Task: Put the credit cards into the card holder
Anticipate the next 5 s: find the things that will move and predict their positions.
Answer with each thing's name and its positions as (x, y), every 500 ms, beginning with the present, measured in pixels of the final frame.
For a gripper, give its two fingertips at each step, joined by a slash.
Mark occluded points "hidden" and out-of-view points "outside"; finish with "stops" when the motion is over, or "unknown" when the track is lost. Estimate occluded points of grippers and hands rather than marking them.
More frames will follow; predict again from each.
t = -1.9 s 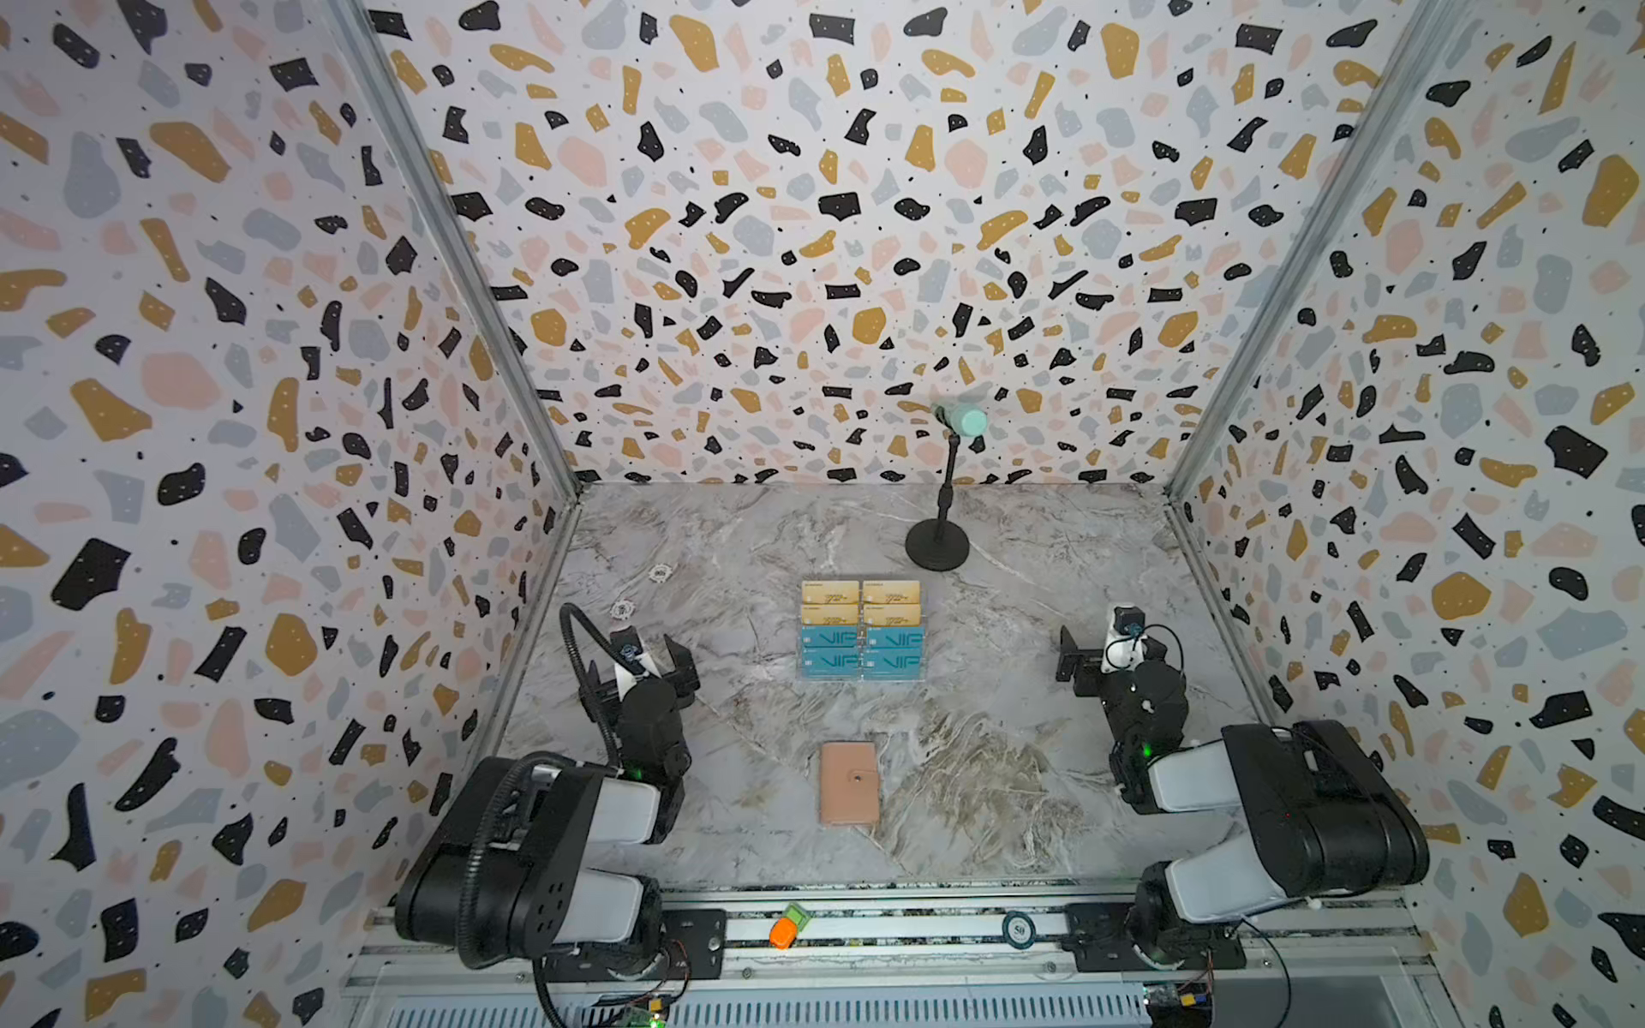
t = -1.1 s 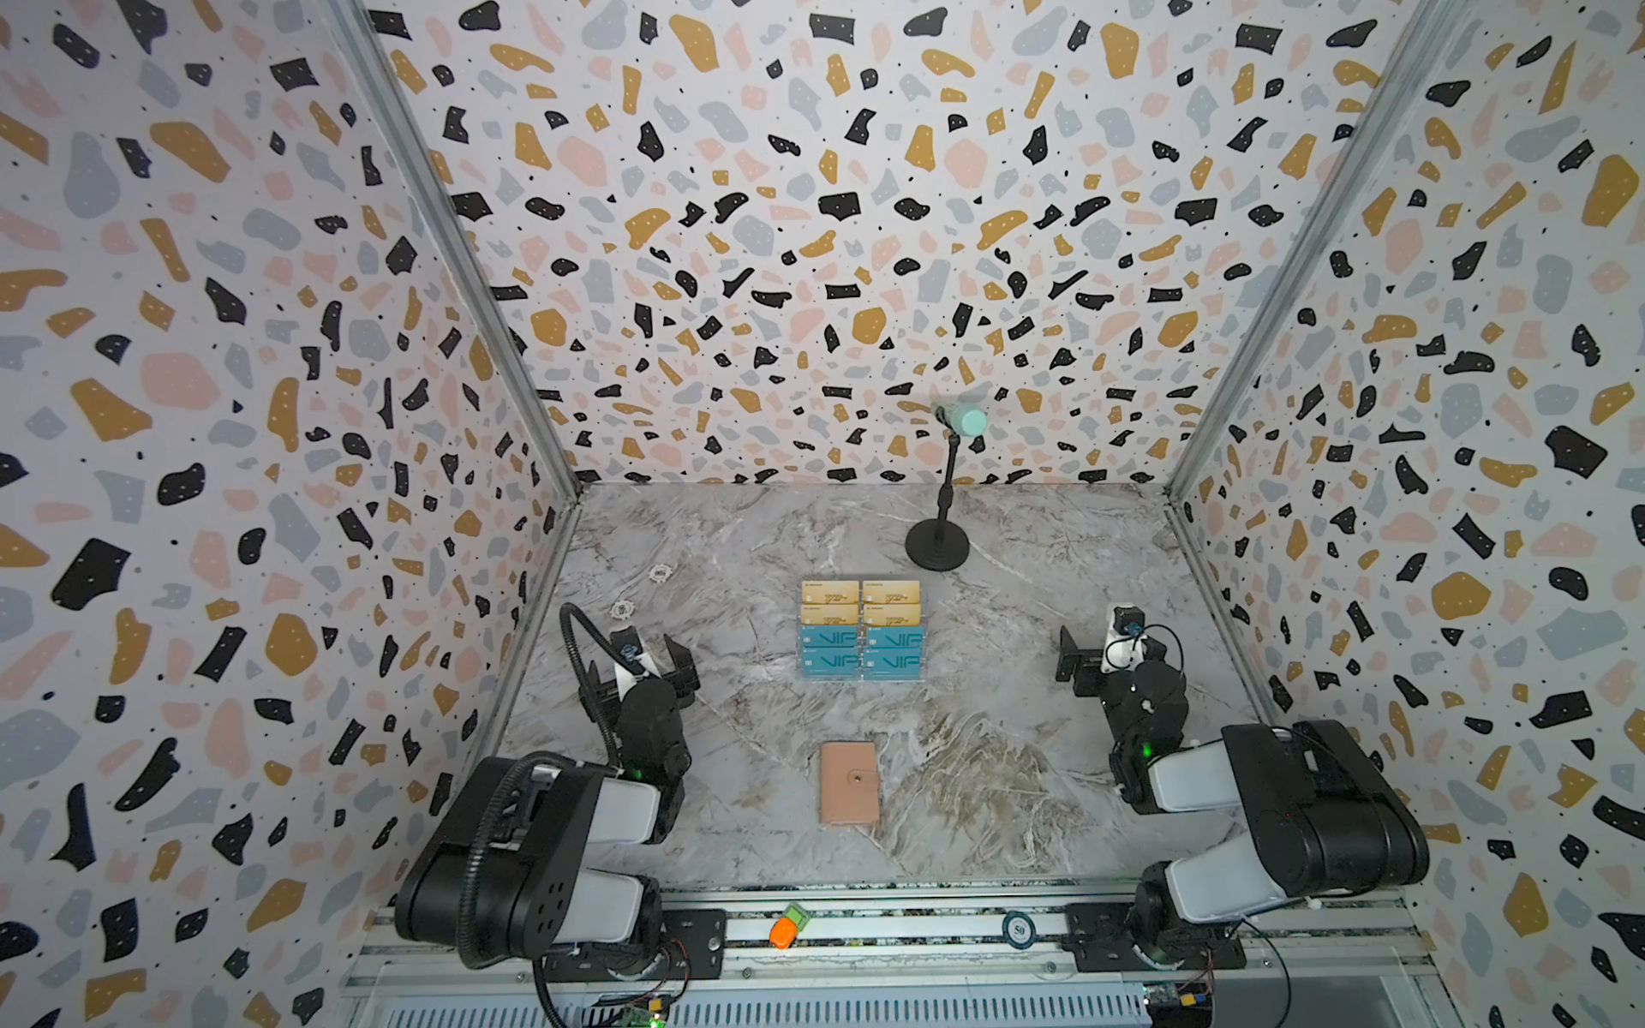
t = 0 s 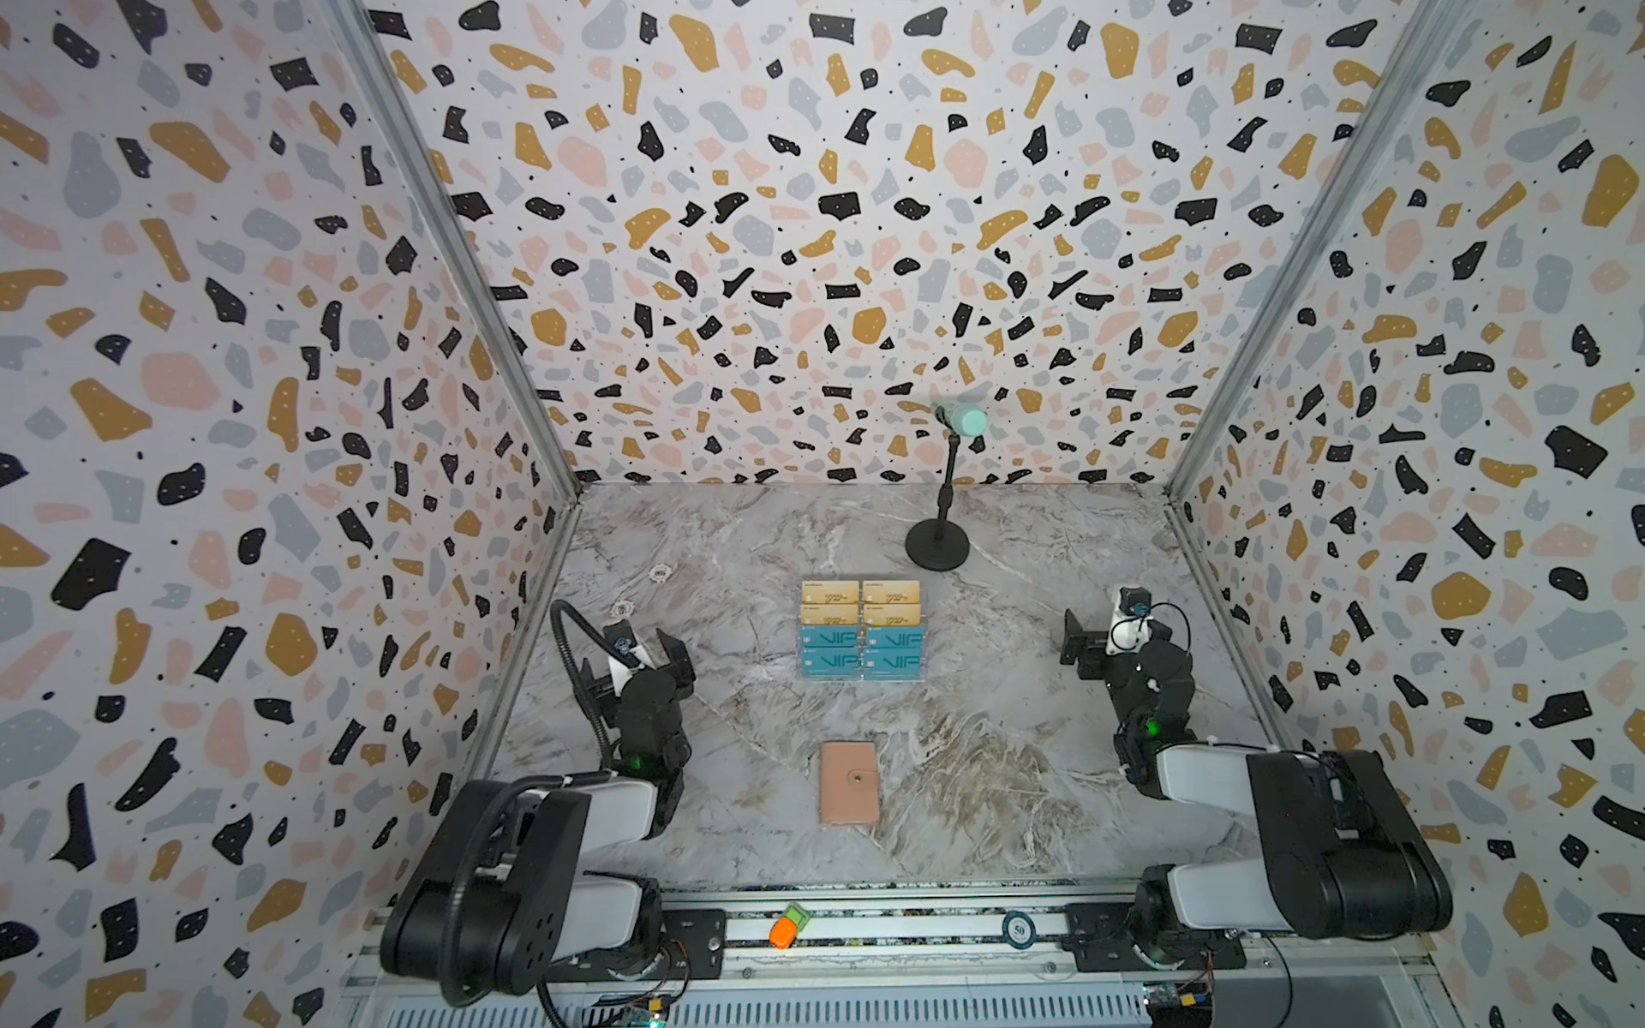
tan leather card holder: (848, 781) (848, 781) (848, 781) (848, 781) (848, 781) (848, 781) (851, 780) (856, 766) (860, 736) (865, 727) (868, 723)
robot's left gripper: (587, 658)/(654, 630) (590, 581)/(644, 552) (696, 657)/(734, 650) (768, 751)/(797, 748) (808, 766)/(835, 762) (813, 782)/(840, 777) (834, 780)/(849, 775) (846, 769)/(850, 768) (852, 724)/(856, 724) stops
robot's right gripper: (1074, 606)/(1136, 606) (1075, 562)/(1123, 567) (939, 667)/(971, 659) (872, 787)/(890, 783) (862, 792)/(878, 788) (867, 786)/(878, 784) (869, 783)/(880, 782) (869, 781)/(880, 778) (883, 744)/(899, 739) (869, 725)/(892, 717) (869, 726)/(891, 718)

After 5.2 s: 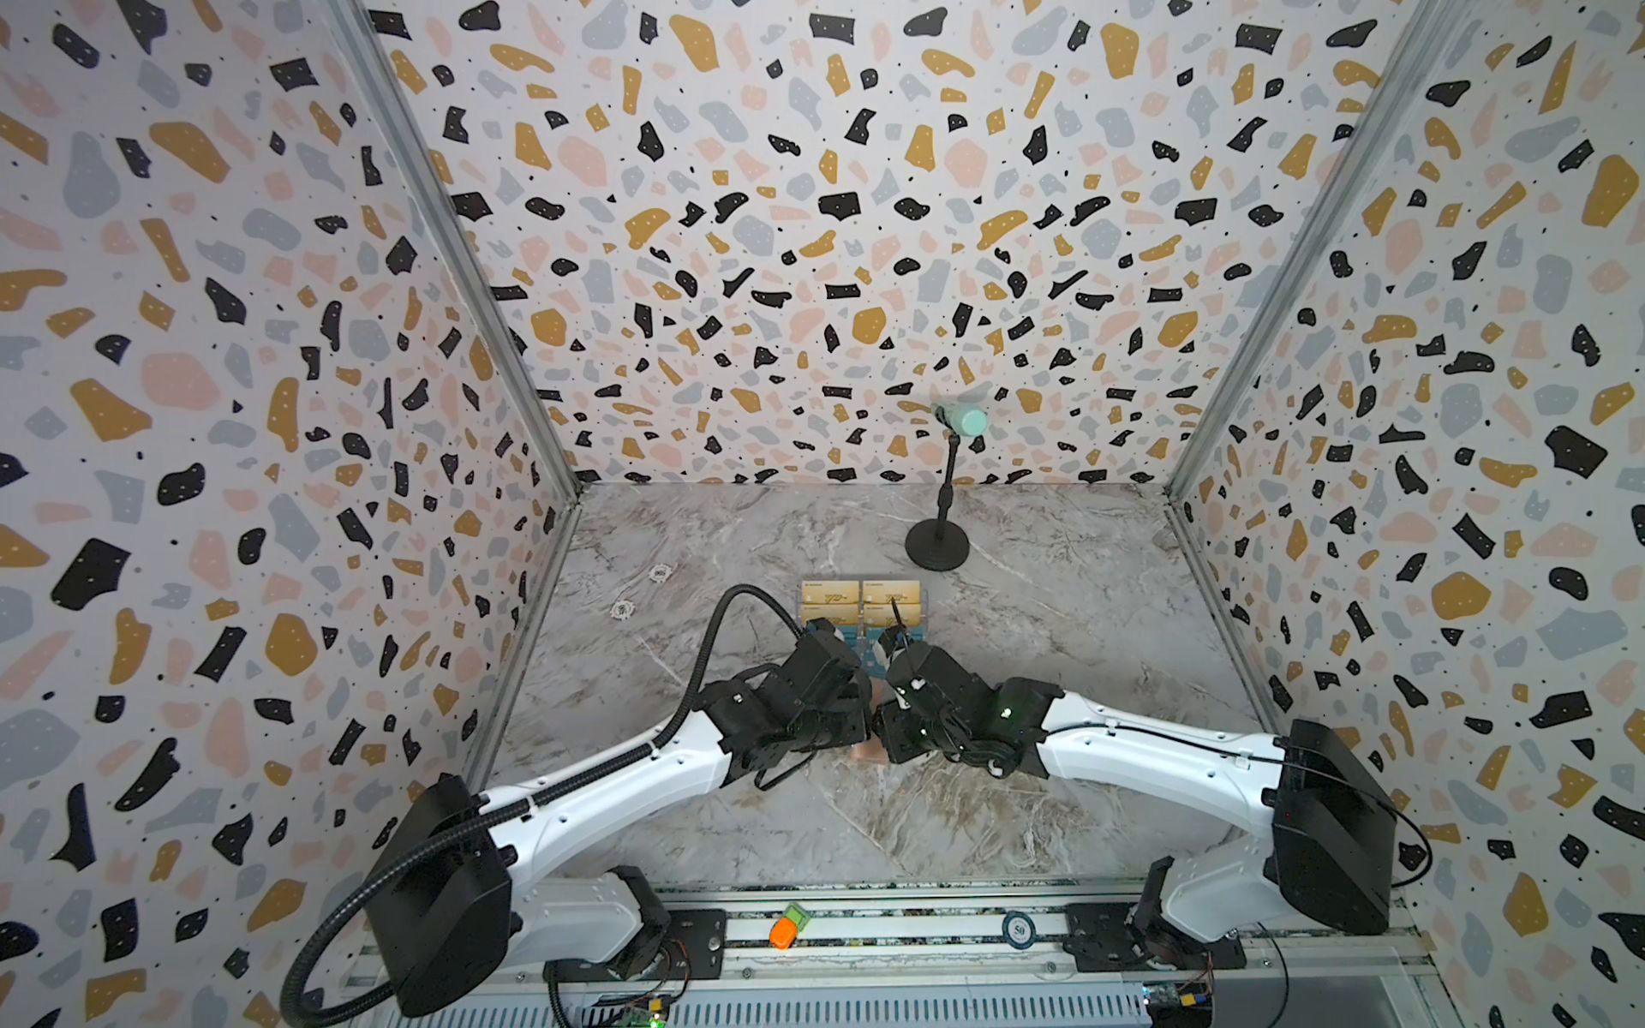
tan leather card holder: (869, 722) (871, 720) (880, 718) (889, 724) (891, 729) (896, 730) (902, 724) (911, 716) (910, 712) stops
robot's left gripper: (863, 716)/(867, 716) (869, 713)/(873, 712) (875, 714)/(880, 713) (881, 725)/(884, 724) (885, 723)/(888, 722) (888, 725)/(891, 724) (886, 726)/(889, 725) (900, 711)/(902, 710) (901, 709)/(903, 708) (857, 651)/(883, 641) (896, 677)/(932, 679)
robot's right gripper: (871, 722)/(890, 716) (880, 713)/(883, 712) (904, 704)/(905, 704) (913, 715)/(933, 714) (915, 719)/(931, 718) (920, 730)/(933, 729) (922, 731)/(935, 727) (924, 744)/(927, 739) (930, 740)/(930, 739) (930, 741)/(930, 740) (924, 722)/(925, 722)

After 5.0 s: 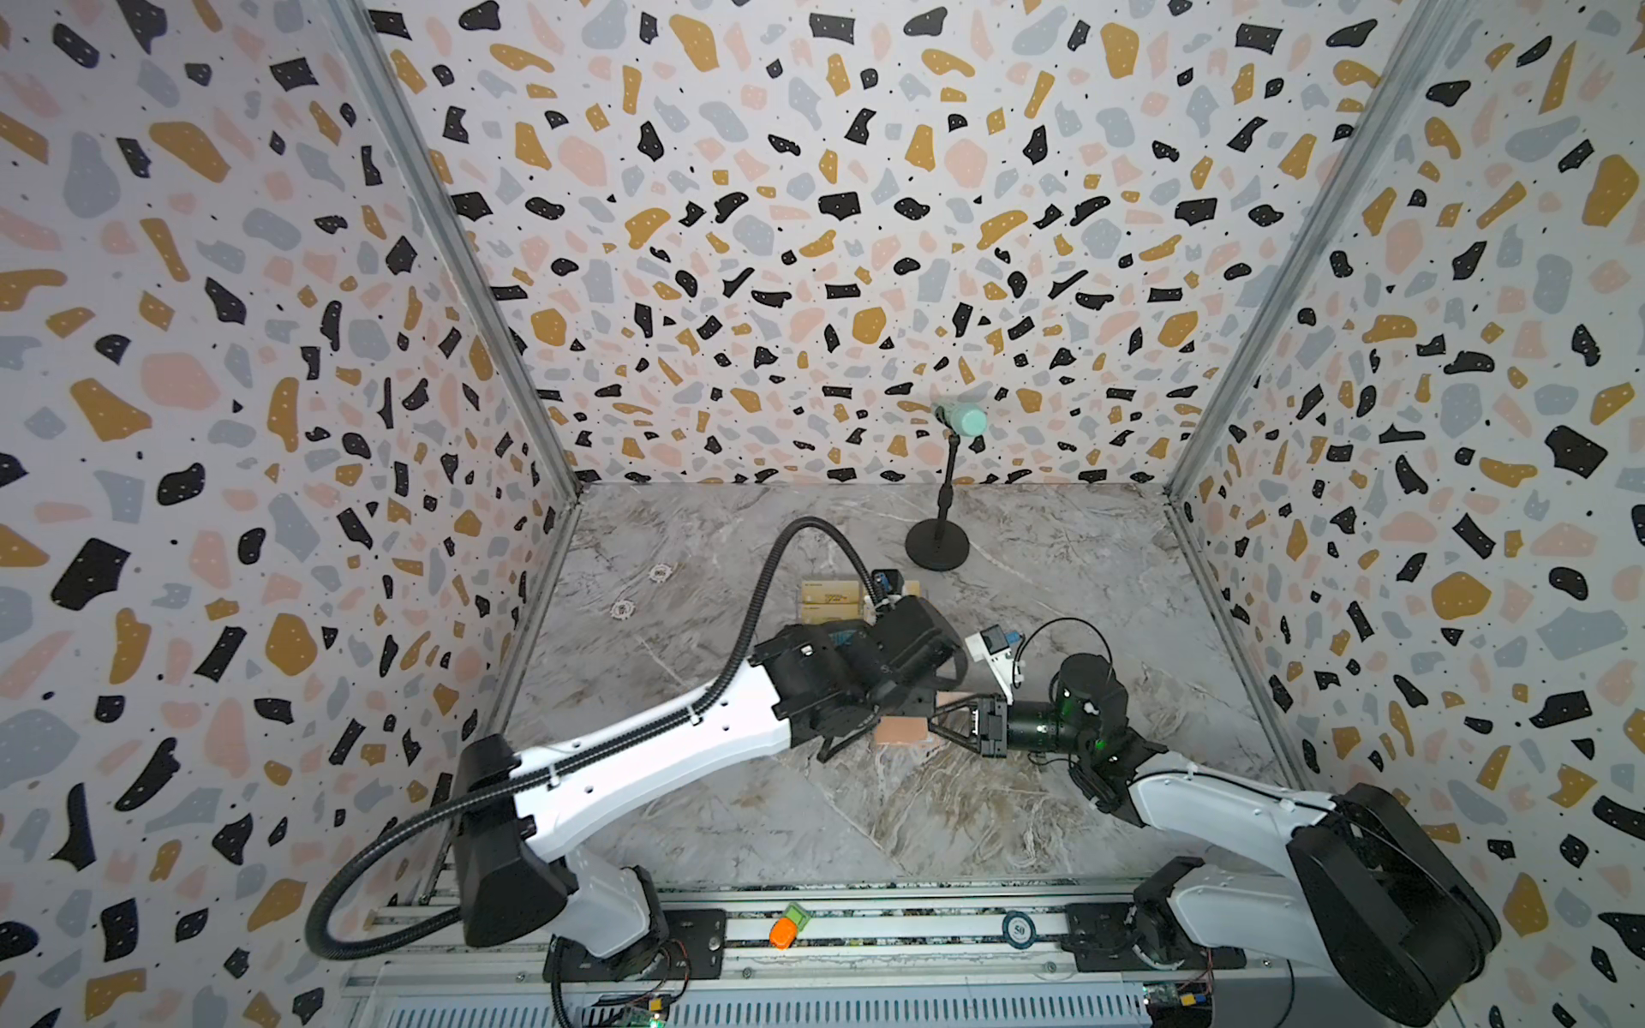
tan leather card holder: (902, 704) (905, 704) (907, 705) (902, 709) (896, 724) (891, 743) (881, 758) (875, 764) stops
robot's left gripper: (892, 675)/(927, 676) (903, 690)/(929, 695) (904, 702)/(905, 702) (865, 702)/(866, 702) (861, 727)/(862, 727) (843, 752)/(844, 752) (837, 765)/(838, 765) (833, 767)/(833, 766) (825, 772)/(827, 772) (814, 734)/(827, 732) (823, 768)/(828, 767)
robot's right gripper: (925, 723)/(925, 723) (924, 721)/(924, 721) (923, 721)/(924, 720) (930, 724)/(931, 724) (936, 744)/(937, 744) (935, 762)/(936, 763) (927, 771)/(934, 773) (912, 732)/(919, 730) (900, 765)/(906, 764) stops

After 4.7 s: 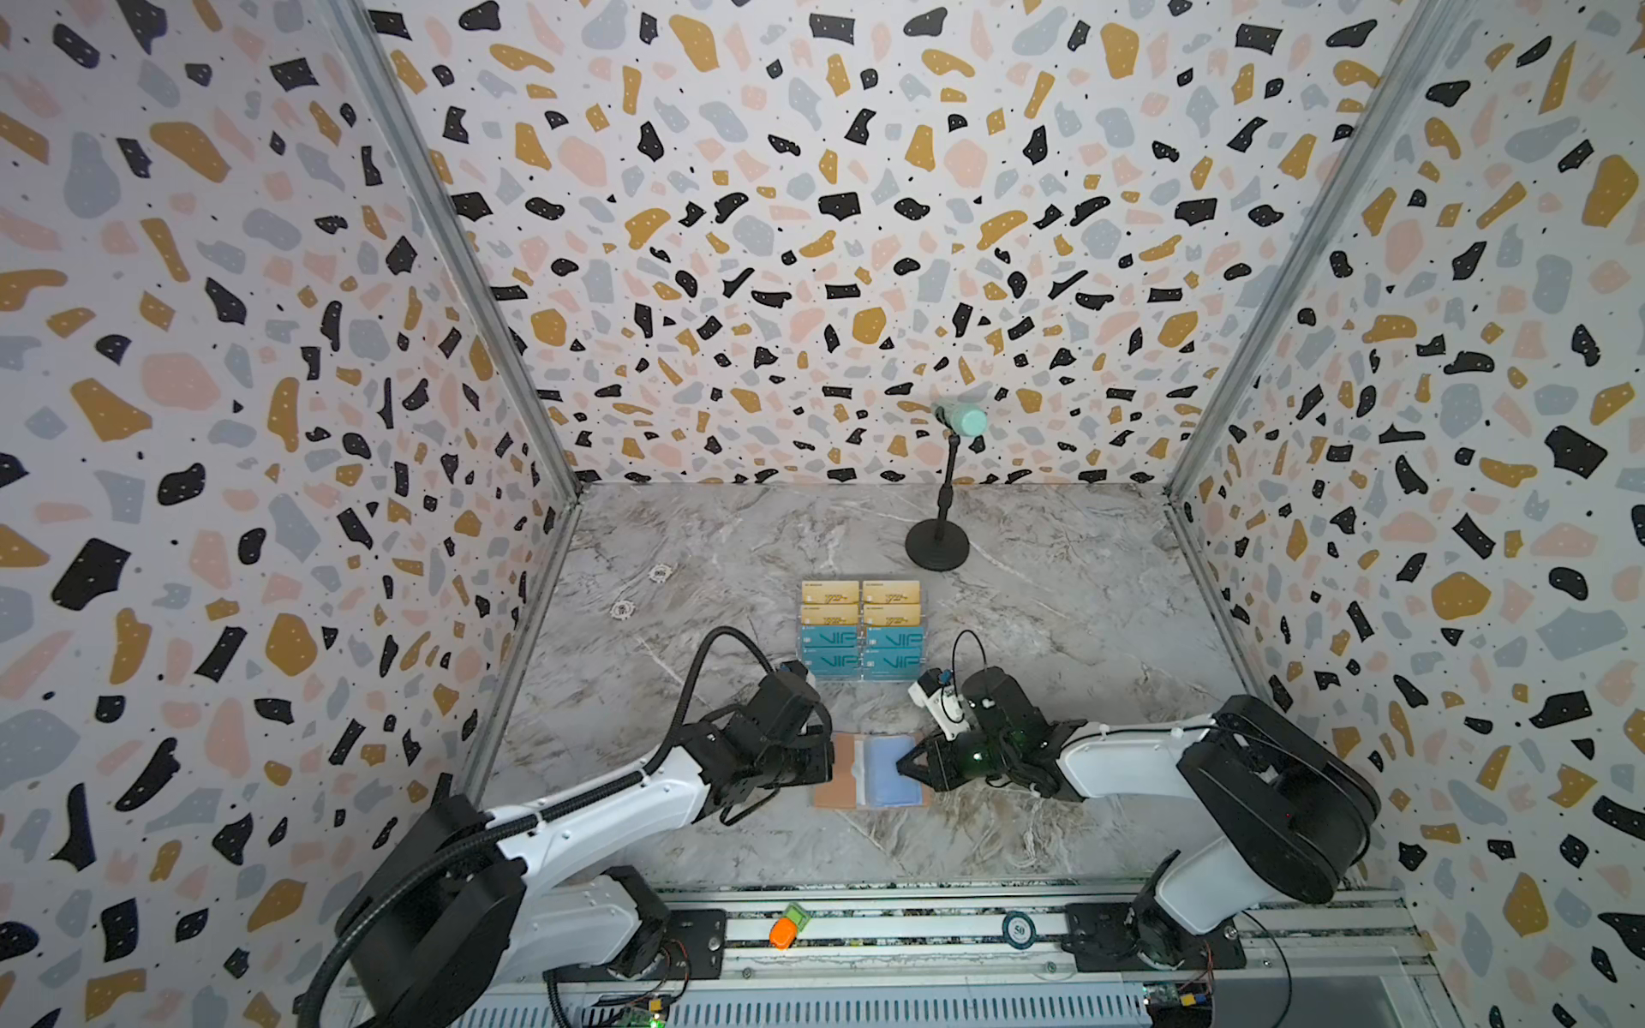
robot's left gripper: (827, 756)/(833, 756) (815, 780)/(819, 780) (830, 746)/(836, 745) (859, 744)/(884, 742) (875, 763)/(891, 762) (884, 762)/(897, 760) (883, 769)/(896, 765) (887, 770)/(891, 769) (885, 771)/(885, 771) stops

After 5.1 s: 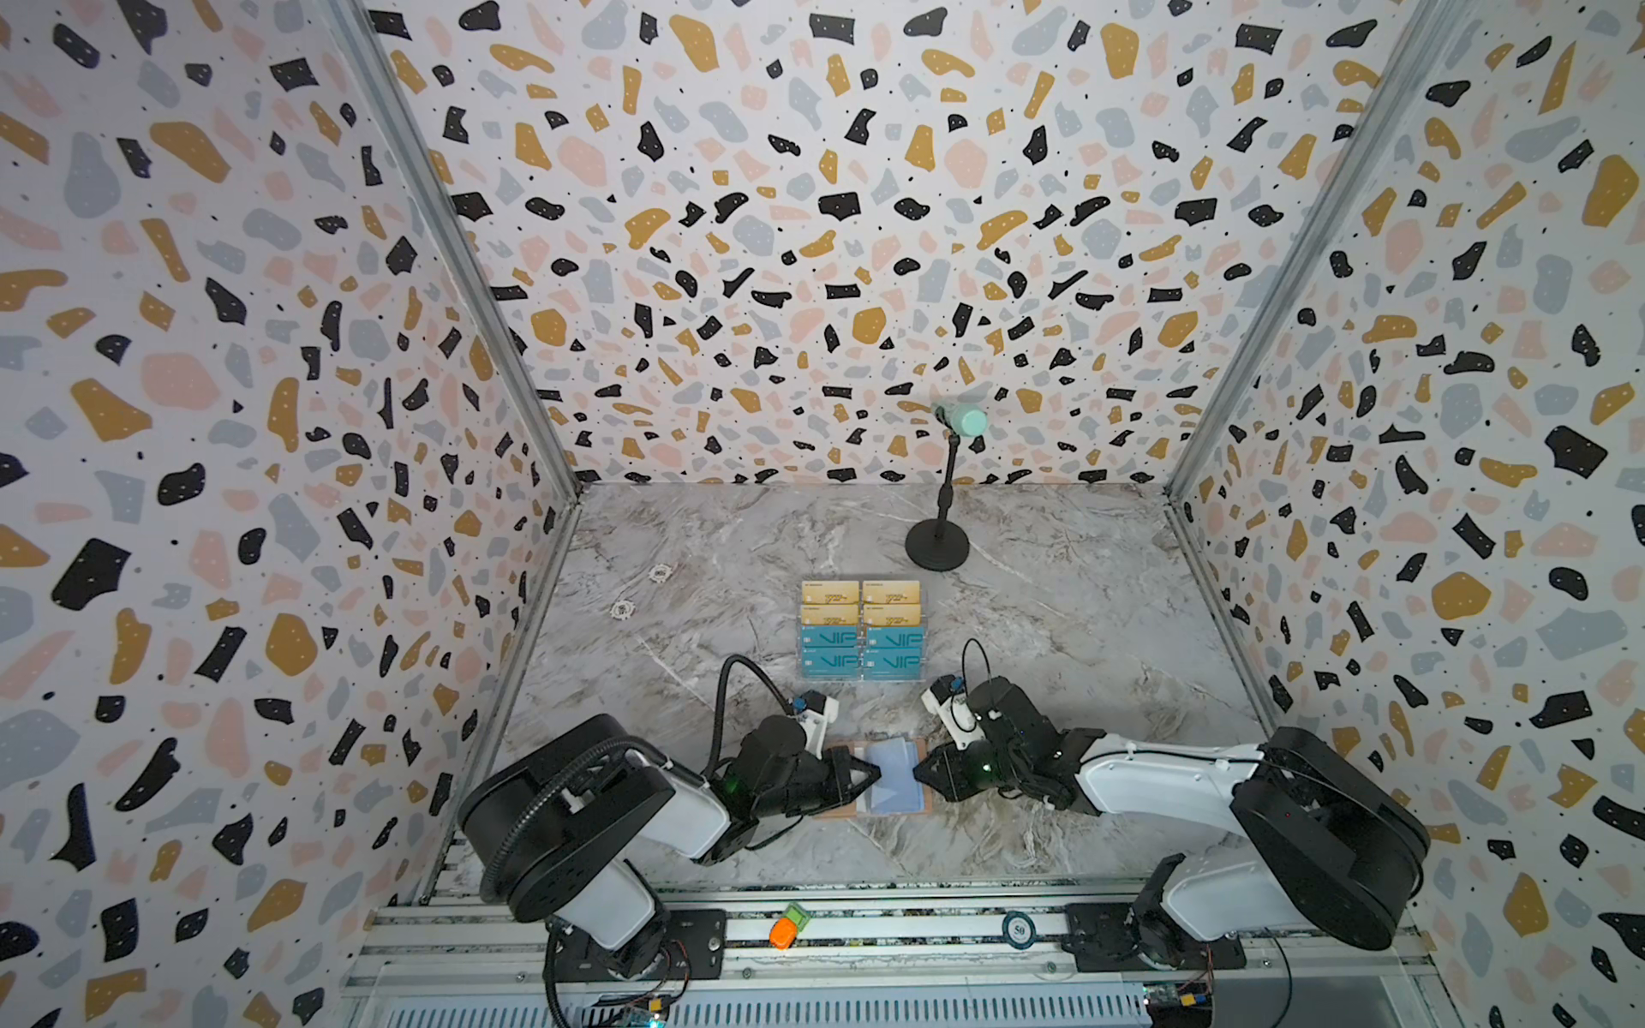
robot's left gripper: (879, 775)/(879, 775) (880, 777)/(880, 777) (875, 779)/(887, 774) (852, 764)/(873, 758) (798, 742)/(819, 735) (825, 767)/(840, 764) (836, 771)/(850, 767) (829, 713)/(847, 708) (804, 716)/(823, 710) stops
robot's right gripper: (912, 772)/(918, 770) (902, 782)/(908, 779) (896, 785)/(904, 781) (884, 779)/(891, 774) (859, 784)/(864, 780) (855, 786)/(859, 783) (850, 730)/(861, 722) (864, 632)/(878, 617) (884, 643)/(892, 630) (883, 649)/(890, 637) (883, 658)/(891, 641)

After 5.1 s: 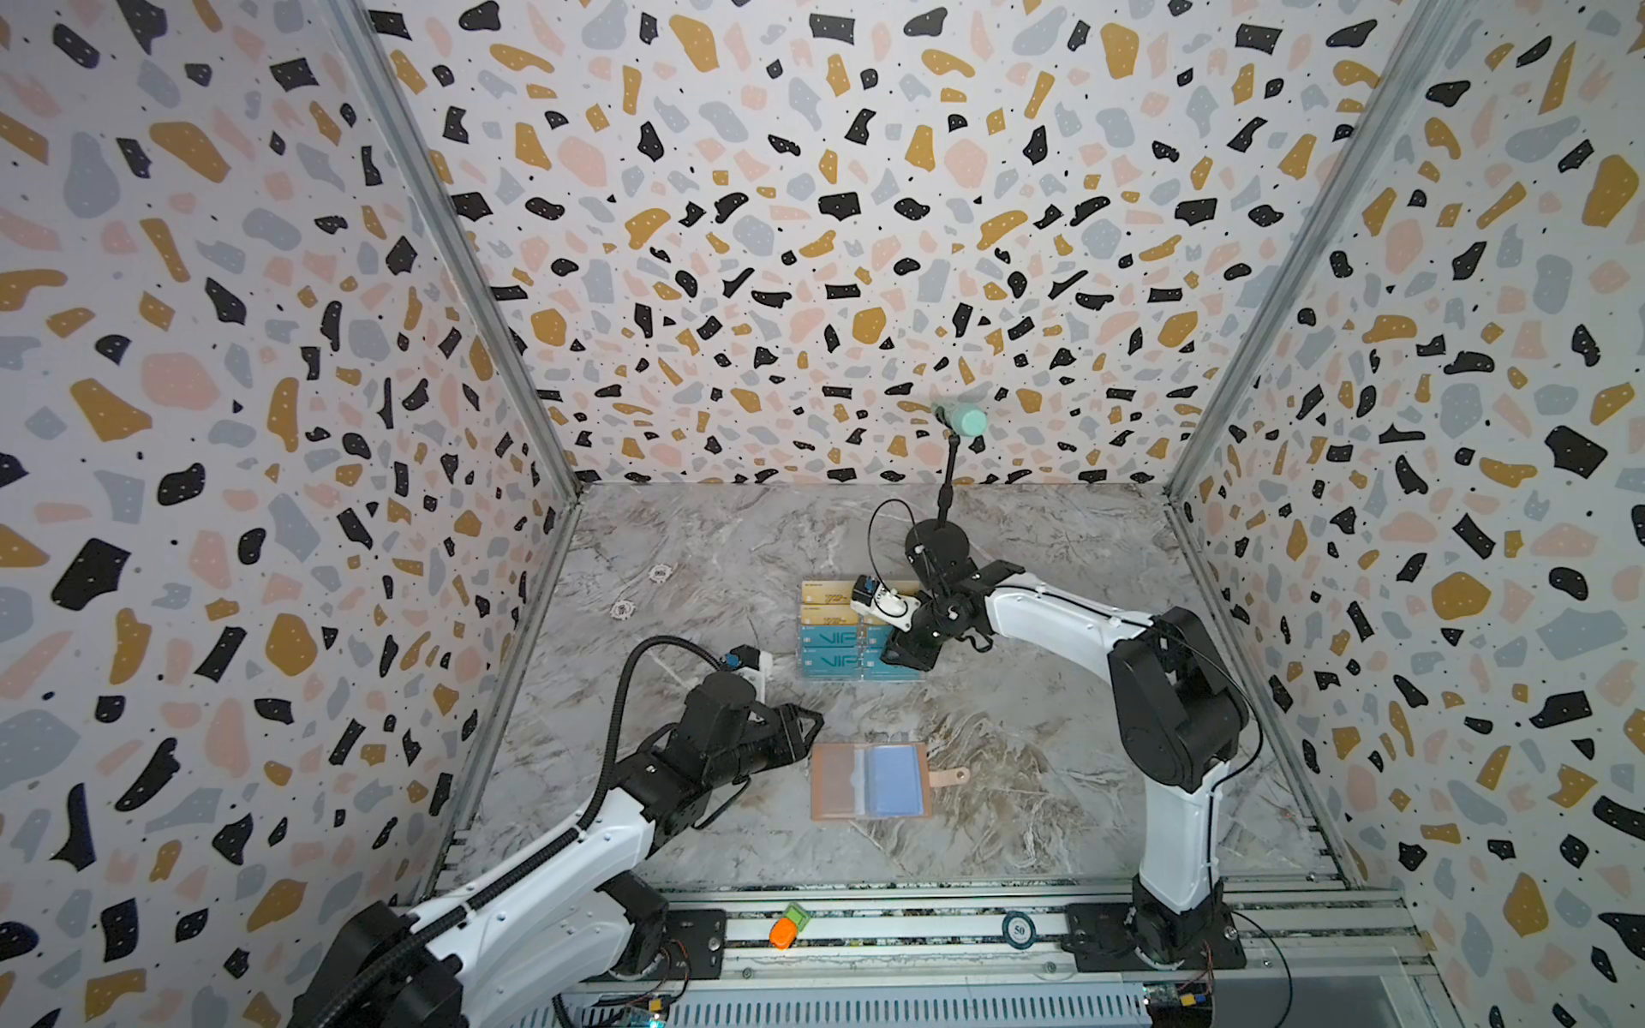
teal credit card: (892, 666) (892, 666) (892, 666) (892, 666) (887, 663) (884, 650) (882, 663) (883, 701) (886, 755) (884, 774) (881, 779)
robot's left gripper: (802, 725)/(820, 719) (801, 728)/(820, 723) (800, 728)/(819, 722) (796, 732)/(816, 727) (796, 724)/(817, 718) (793, 717)/(814, 711) (782, 704)/(803, 699) (782, 714)/(799, 711) (827, 755)/(840, 755) (831, 764)/(833, 764) (827, 771)/(827, 771)
robot's right gripper: (881, 656)/(889, 639) (879, 663)/(885, 648) (880, 661)/(885, 649) (881, 656)/(883, 653) (879, 654)/(879, 654) (875, 642)/(875, 641) (883, 639)/(883, 639) (891, 696)/(891, 696) (897, 751)/(897, 751) (892, 760)/(892, 760) (888, 769)/(888, 769)

